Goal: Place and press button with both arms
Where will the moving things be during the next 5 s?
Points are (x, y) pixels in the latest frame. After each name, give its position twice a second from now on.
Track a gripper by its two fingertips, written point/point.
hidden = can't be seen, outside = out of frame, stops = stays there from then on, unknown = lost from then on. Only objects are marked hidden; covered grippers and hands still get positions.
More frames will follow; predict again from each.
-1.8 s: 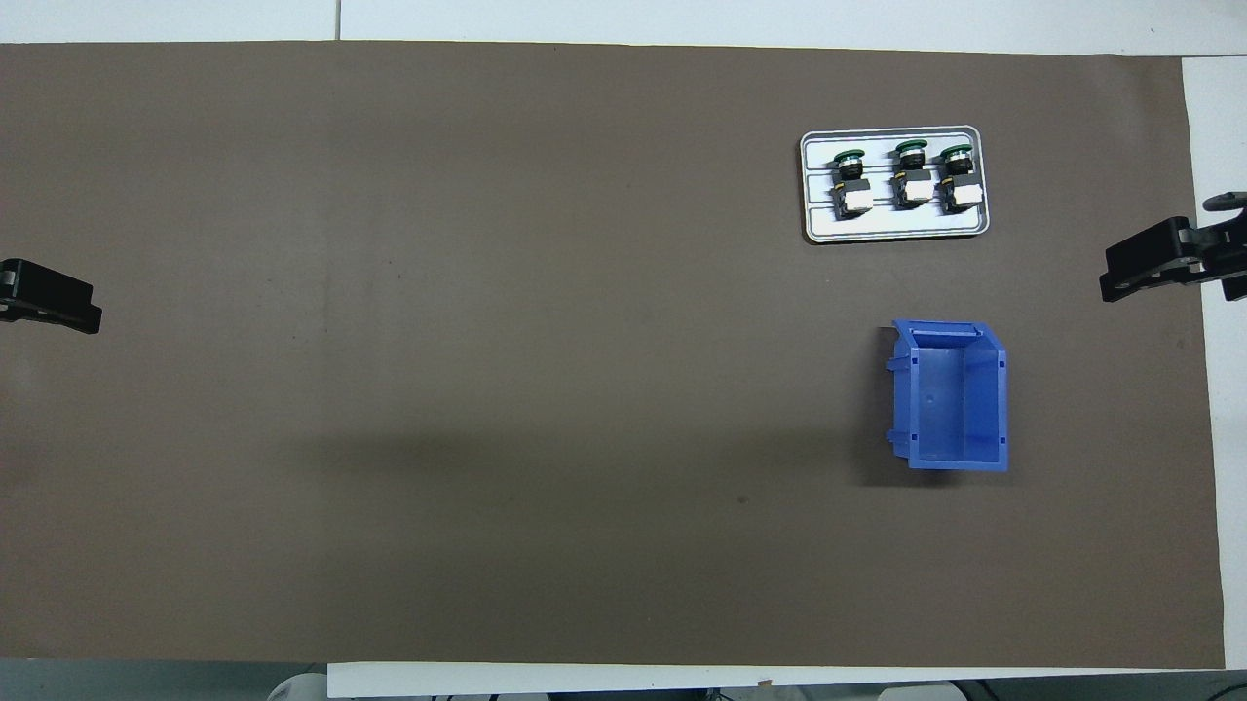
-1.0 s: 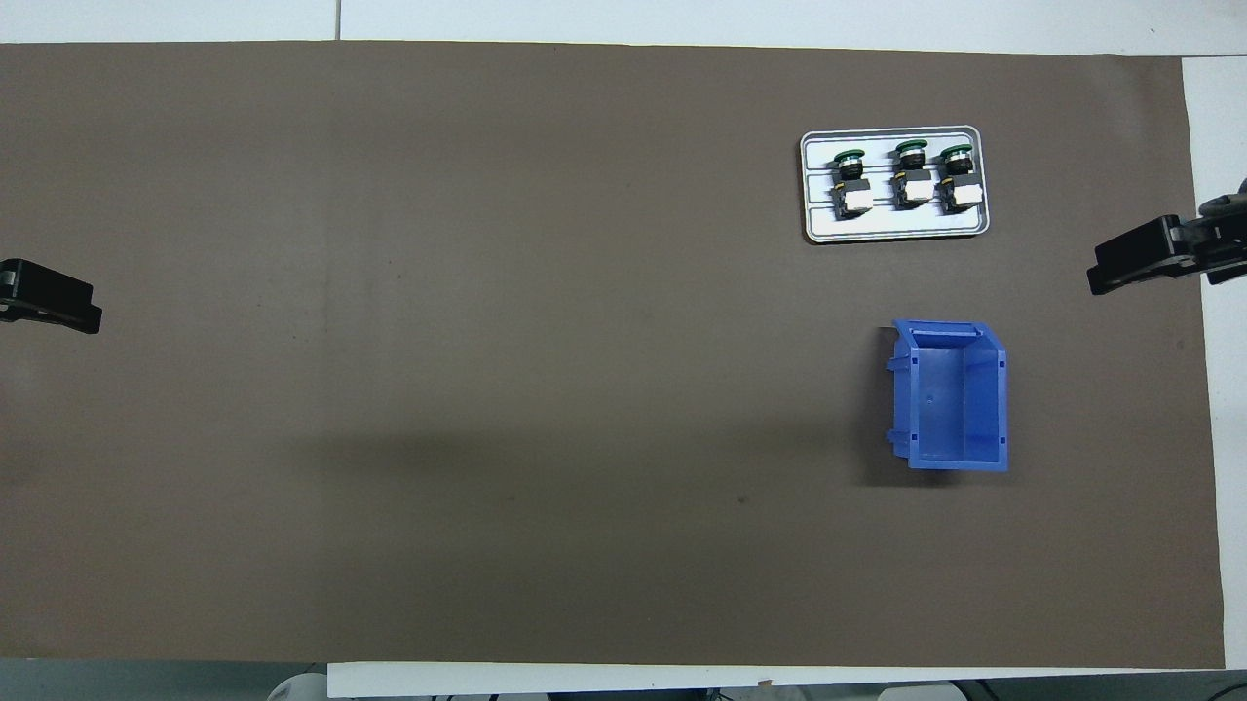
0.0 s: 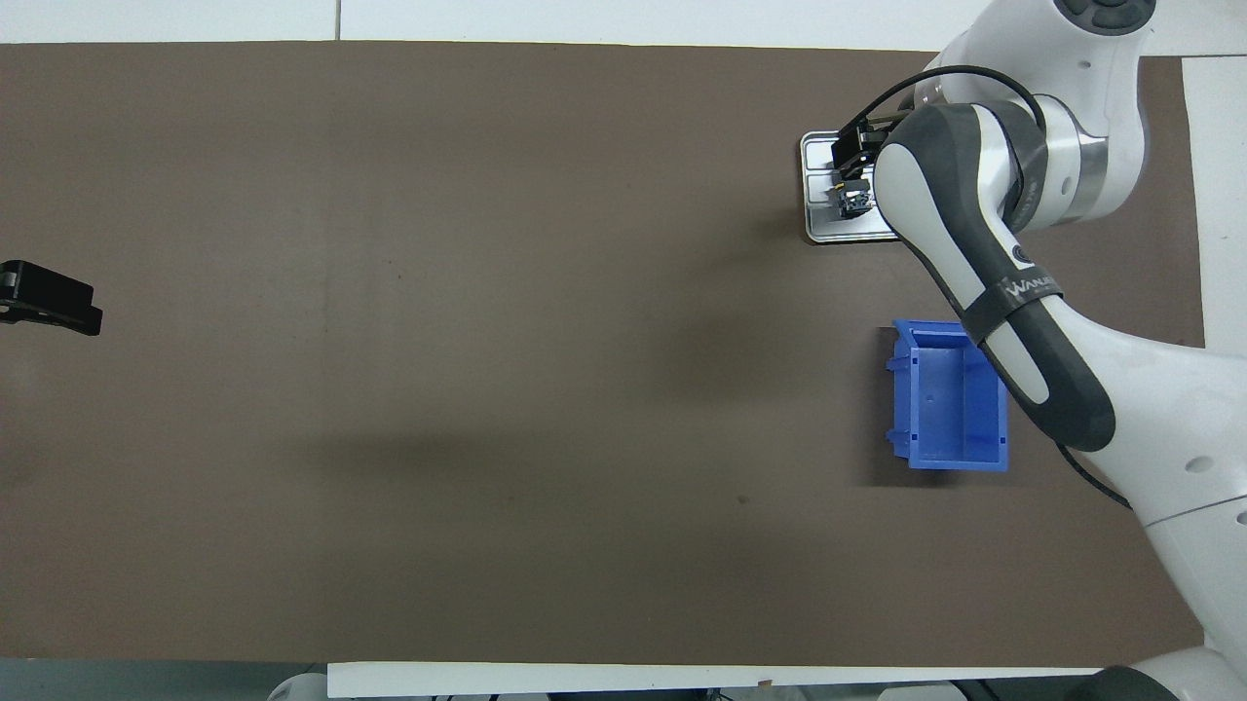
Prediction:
robot's right gripper: (918, 159)/(845, 169) (891, 154)/(824, 163) (876, 178)/(816, 188) (873, 184)/(822, 194) (862, 195)/(835, 200) (811, 209)/(780, 211) (657, 289)/(628, 276) (592, 327)/(572, 303) (563, 324)/(560, 294) (567, 336)/(564, 308) (567, 343)/(564, 314)

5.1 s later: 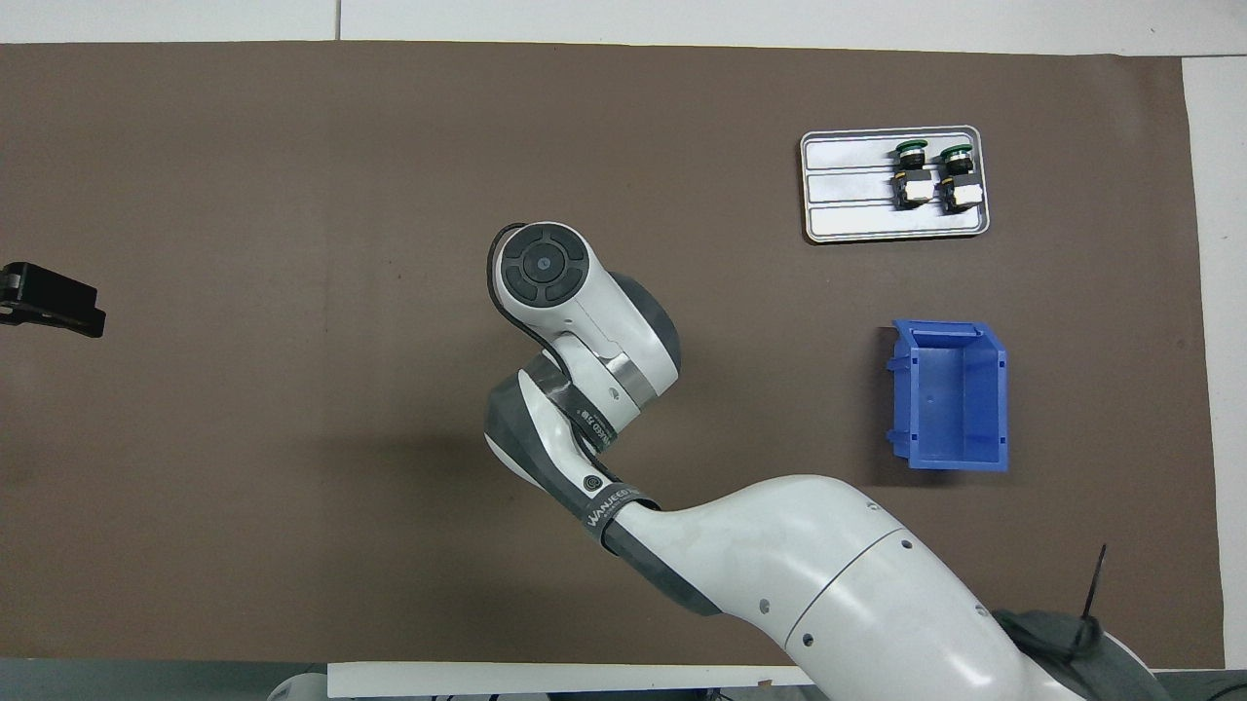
robot's left gripper: (87, 323)/outside (87, 324)/outside (87, 322)/outside (101, 333)/outside (180, 314)/(71, 344) (320, 301)/(238, 362) (455, 284)/(414, 359) (544, 287)/(525, 359) (570, 288)/(565, 355) (574, 284)/(572, 345) (575, 287)/(574, 345)
robot's right gripper: (565, 346)/(562, 316) (567, 352)/(552, 284) (740, 298)/(688, 232) (1046, 280)/(948, 228) (1185, 280)/(1072, 268) (1203, 285)/(1094, 280) (1213, 276)/(1101, 274) stops

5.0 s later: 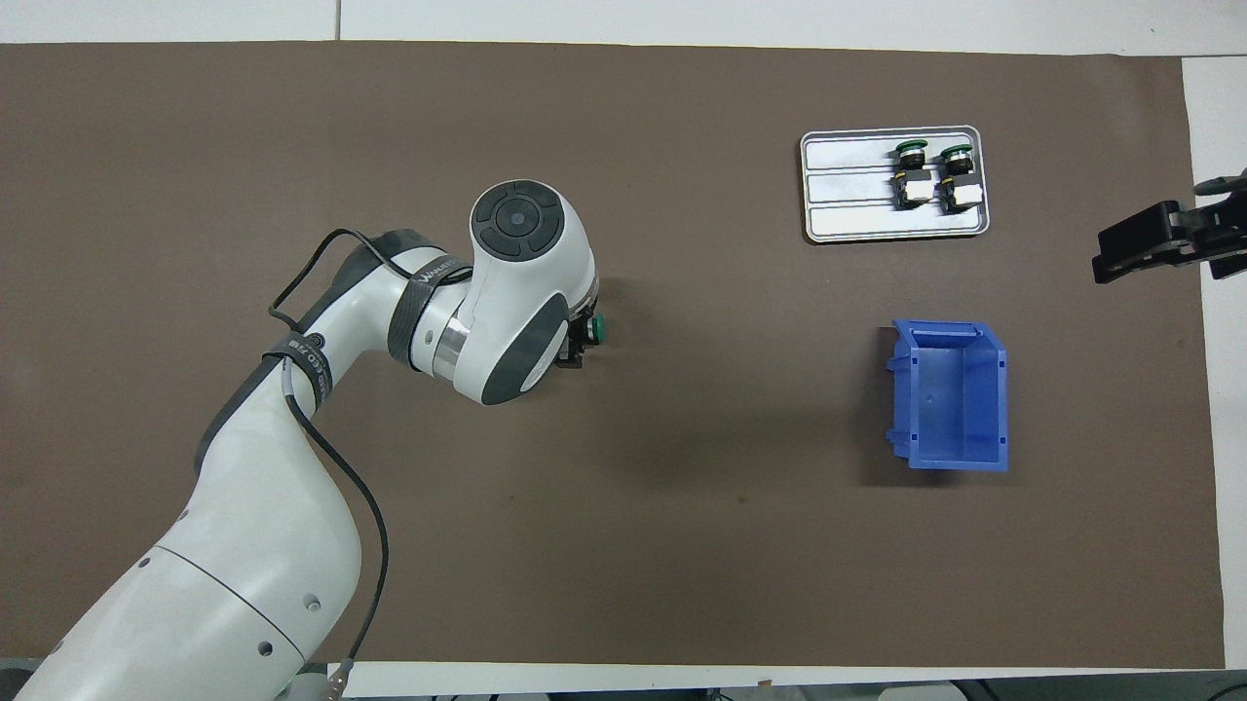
green push button: (573, 331) (573, 331) (573, 331) (575, 325) (567, 298) (566, 299) (565, 300) (567, 282) (566, 283) (564, 284) (554, 295)
robot's left gripper: (575, 288)/(574, 345) (580, 299)/(578, 347) (583, 312)/(581, 344) (585, 309)/(584, 332) (570, 280)/(569, 305) (558, 285)/(556, 311) (571, 284)/(568, 310) (570, 266)/(571, 291) (570, 266)/(571, 292) (565, 263)/(569, 289) (555, 279)/(560, 304)

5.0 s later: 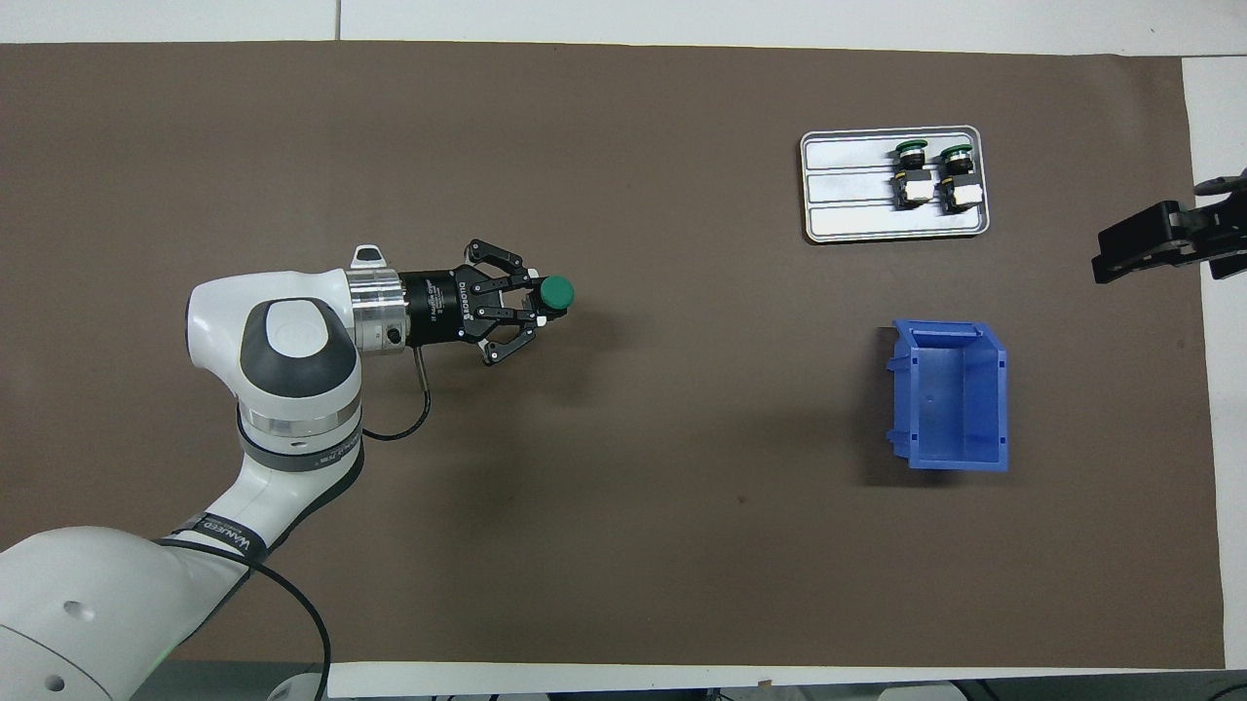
green push button: (553, 296) (558, 302) (568, 309) (576, 315) (581, 319) (581, 319) (584, 321) (582, 321) stops
robot's left gripper: (553, 279)/(558, 304) (560, 283)/(566, 308) (569, 292)/(576, 316) (583, 302)/(589, 327) (583, 301)/(589, 325) (582, 301)/(588, 325) (586, 305)/(592, 328) (584, 304)/(590, 328) (562, 281)/(580, 347) (553, 273)/(574, 341) (528, 263)/(553, 333)

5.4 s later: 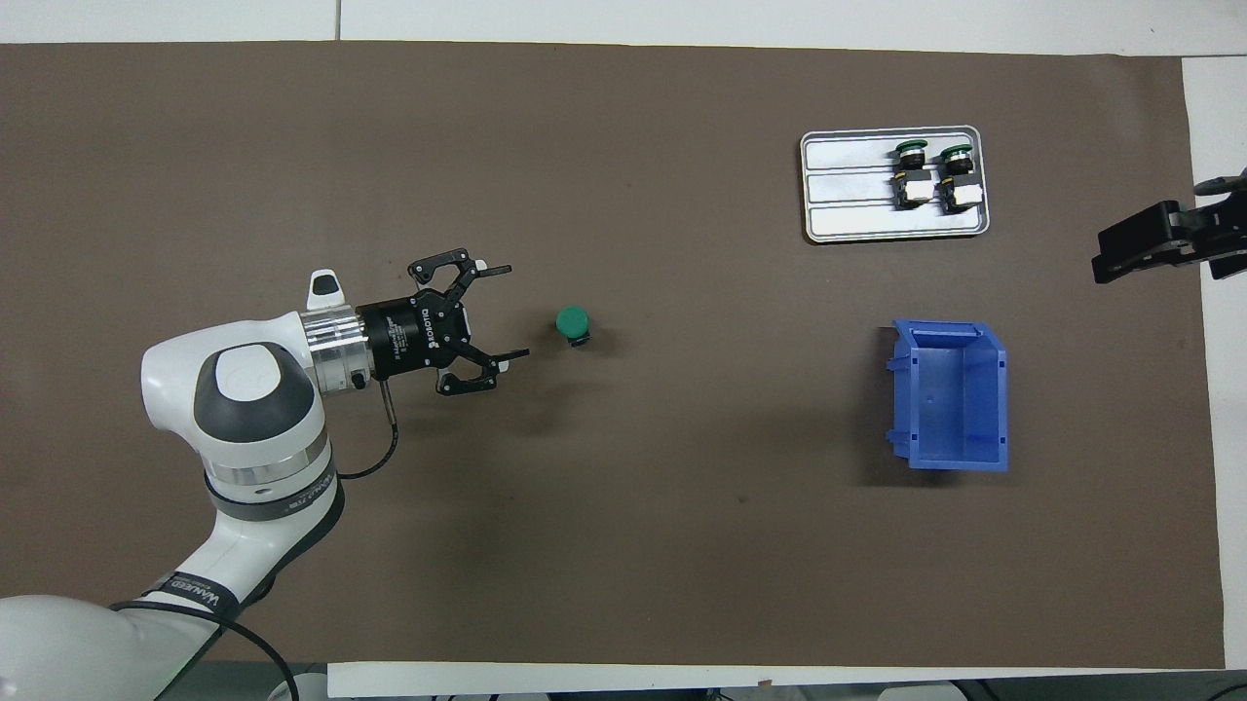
robot's left gripper: (503, 267)/(520, 342) (458, 275)/(457, 351) (424, 264)/(405, 339) (386, 261)/(339, 322) (426, 280)/(361, 321) (518, 294)/(478, 310) (552, 323)/(551, 323) (564, 312)/(563, 313) stops

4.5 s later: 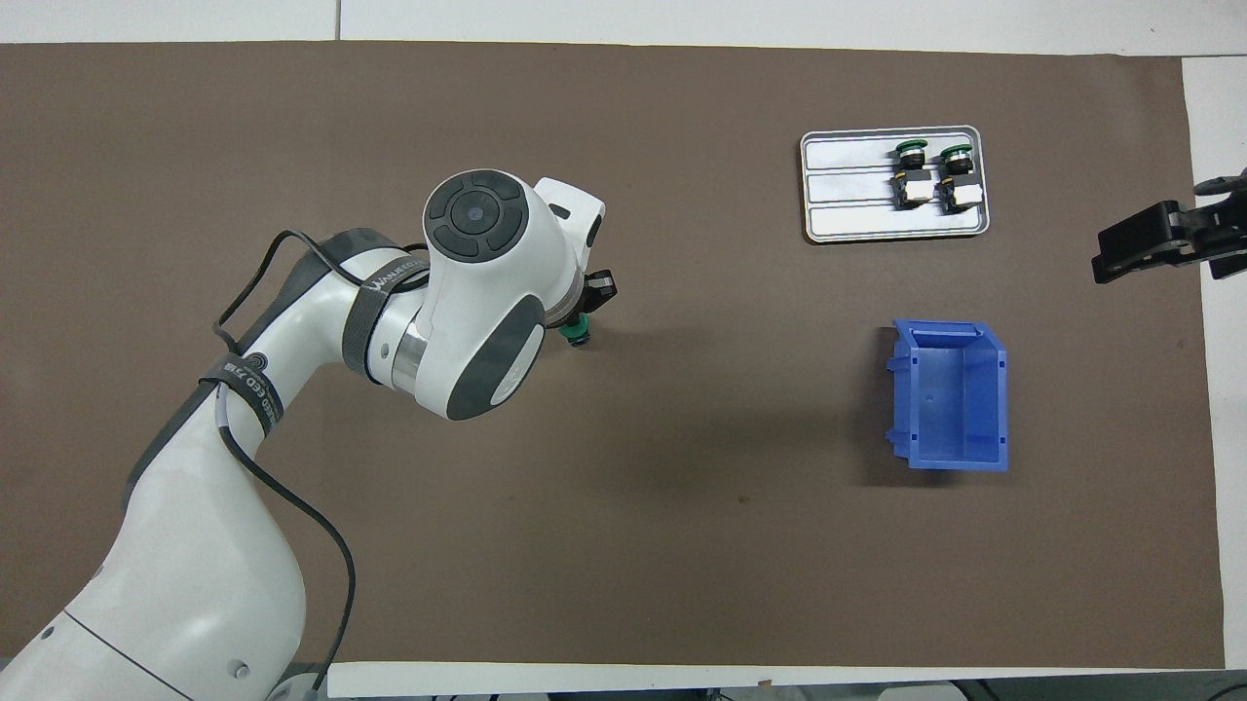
robot's left gripper: (569, 314)/(569, 314) (573, 313)/(567, 315) (555, 282)/(503, 304) (418, 270)/(336, 292) (220, 280)/(127, 293) (110, 299)/(4, 308) (79, 305)/outside stops
robot's right gripper: (1212, 267)/(1102, 271) (1212, 267)/(1102, 271) (1212, 273)/(1102, 277) (1111, 265)/(1011, 283) (763, 300)/(663, 312) (590, 303)/(505, 315) (577, 318)/(506, 335) (586, 314)/(518, 337) (595, 322)/(534, 343) (598, 323)/(572, 331) (664, 283)/(635, 291)

